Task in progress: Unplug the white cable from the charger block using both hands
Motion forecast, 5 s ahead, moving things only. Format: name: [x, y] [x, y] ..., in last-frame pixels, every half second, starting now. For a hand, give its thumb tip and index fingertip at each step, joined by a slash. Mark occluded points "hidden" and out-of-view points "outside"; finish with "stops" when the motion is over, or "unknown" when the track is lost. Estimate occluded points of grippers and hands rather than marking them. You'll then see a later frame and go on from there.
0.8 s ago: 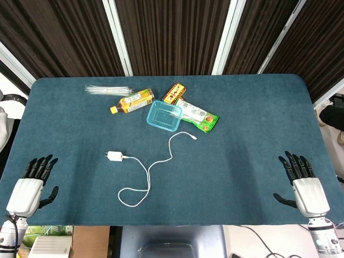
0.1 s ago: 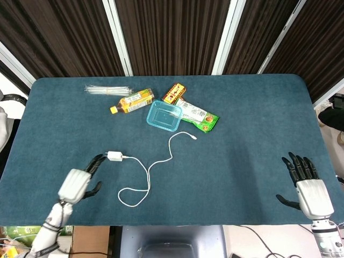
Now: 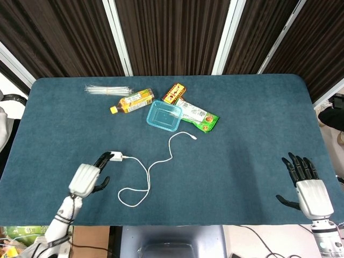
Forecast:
white charger block: [114, 156] [114, 156] [114, 156] [117, 158] [120, 161] [125, 169] [128, 170] [133, 170] stops
white cable: [150, 169] [150, 169] [150, 169] [151, 170] [152, 170] [155, 173] [156, 173] [158, 172] stops
left hand: [109, 177]/[114, 154] [118, 163]/[124, 147] [111, 162]/[116, 148] [116, 163]/[120, 151] [121, 165]/[124, 156] [126, 174]/[129, 163] [130, 175]/[133, 164] [135, 175]/[138, 164] stops
right hand: [276, 196]/[282, 158] [277, 196]/[284, 158] [276, 197]/[282, 159] [275, 198]/[280, 160] [265, 197]/[268, 159] [217, 187]/[214, 154] [173, 175]/[172, 157] [153, 173]/[153, 162] [148, 174]/[149, 166] [147, 174]/[147, 165] [144, 173]/[145, 168]

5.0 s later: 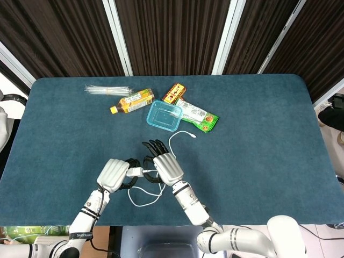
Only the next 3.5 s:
white charger block: [134, 172] [133, 171] [133, 171] [130, 169] [120, 165] [118, 166] [121, 166] [123, 167]
white cable: [159, 171] [159, 171] [159, 171] [161, 171] [169, 169] [178, 168] stops
left hand: [137, 177]/[139, 166] [136, 176]/[138, 165] [135, 176]/[137, 165] [131, 173]/[134, 162] [121, 169]/[124, 159] [119, 170]/[122, 159] [116, 168]/[121, 155] [77, 182]/[80, 160]
right hand: [144, 173]/[145, 168] [143, 173]/[144, 169] [143, 173]/[144, 169] [149, 172]/[151, 168] [172, 167]/[173, 163] [189, 164]/[188, 153] [195, 164]/[191, 137] [242, 179]/[245, 145]

